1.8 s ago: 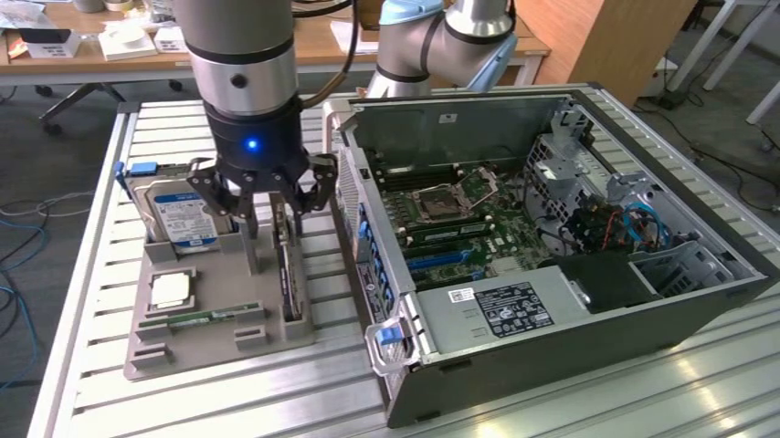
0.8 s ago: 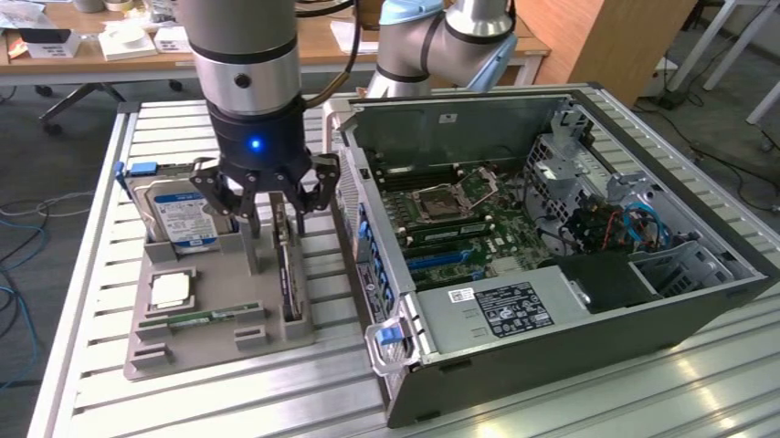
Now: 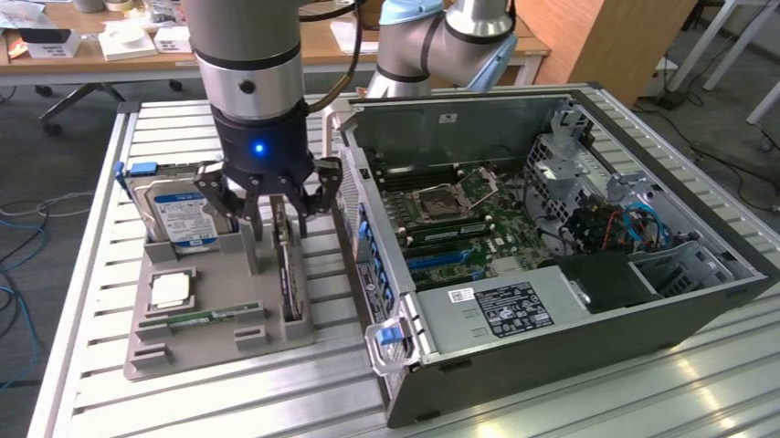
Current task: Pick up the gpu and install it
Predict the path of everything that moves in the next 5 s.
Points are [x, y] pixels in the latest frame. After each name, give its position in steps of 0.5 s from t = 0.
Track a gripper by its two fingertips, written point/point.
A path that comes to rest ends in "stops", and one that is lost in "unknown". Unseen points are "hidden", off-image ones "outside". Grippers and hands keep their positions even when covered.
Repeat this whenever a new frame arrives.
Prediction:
gripper: [301, 235]/[260, 237] [301, 240]/[261, 243] [301, 245]/[262, 247] [302, 246]/[262, 248] [302, 249]/[262, 251] [302, 252]/[263, 255] [303, 256]/[264, 259] [303, 260]/[264, 262] stops

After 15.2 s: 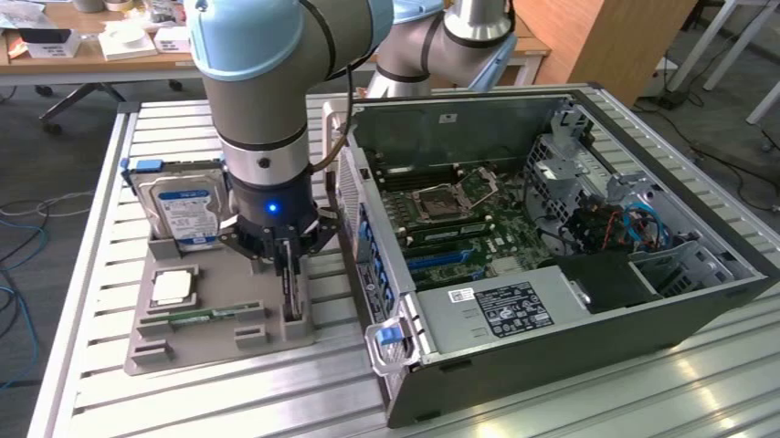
graphics card: [288, 263] [288, 263] [288, 263] [287, 258] [286, 249] [284, 241] [283, 233] [282, 220] [280, 206] [277, 191] [276, 175]
gripper: [294, 272]/[280, 274] [293, 272]/[280, 274] [293, 272]/[280, 274] [293, 271]/[280, 273] [292, 264]/[278, 266] [292, 255]/[277, 257] [290, 243]/[276, 245] [289, 230]/[274, 232] [288, 216]/[272, 218] [286, 202]/[270, 203] [285, 186]/[268, 188]

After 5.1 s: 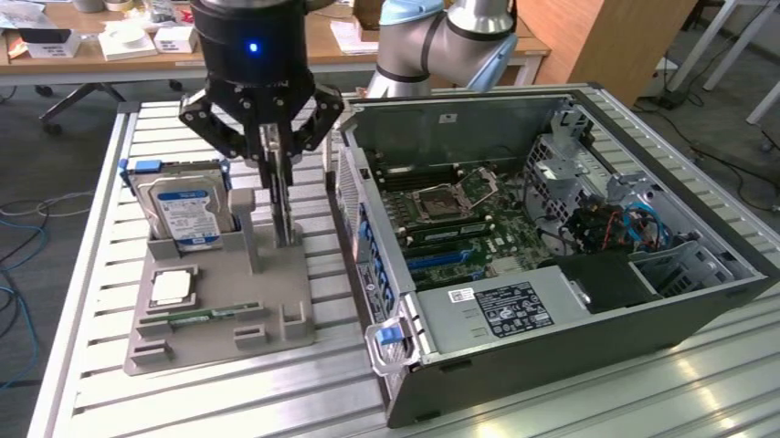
graphics card: [275, 172] [274, 163] [273, 155] [272, 146] [275, 141] [282, 140] [290, 139] [300, 138] [319, 137] [336, 135] [353, 134]
gripper: [285, 182]/[268, 184] [283, 165]/[265, 167] [282, 150]/[263, 151] [282, 148]/[263, 150] [282, 148]/[263, 150] [286, 148]/[268, 149] [295, 147]/[277, 149] [306, 146]/[288, 147] [322, 144]/[305, 146] [341, 142]/[323, 144] [359, 140]/[342, 142]

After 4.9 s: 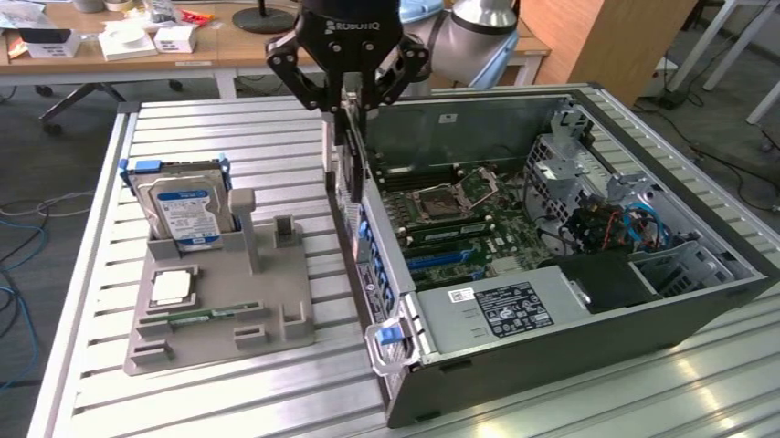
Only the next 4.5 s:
graphics card: [350, 134] [367, 133] [385, 131] [403, 130] [420, 129] [435, 127] [448, 126] [460, 125] [472, 124] [484, 123]
gripper: [356, 141]/[339, 142] [373, 139]/[357, 140] [390, 137]/[374, 138] [407, 135]/[392, 136] [424, 133]/[408, 134] [438, 132]/[423, 133] [451, 130]/[436, 131] [463, 129]/[449, 130] [474, 128]/[460, 129] [486, 127]/[472, 128]

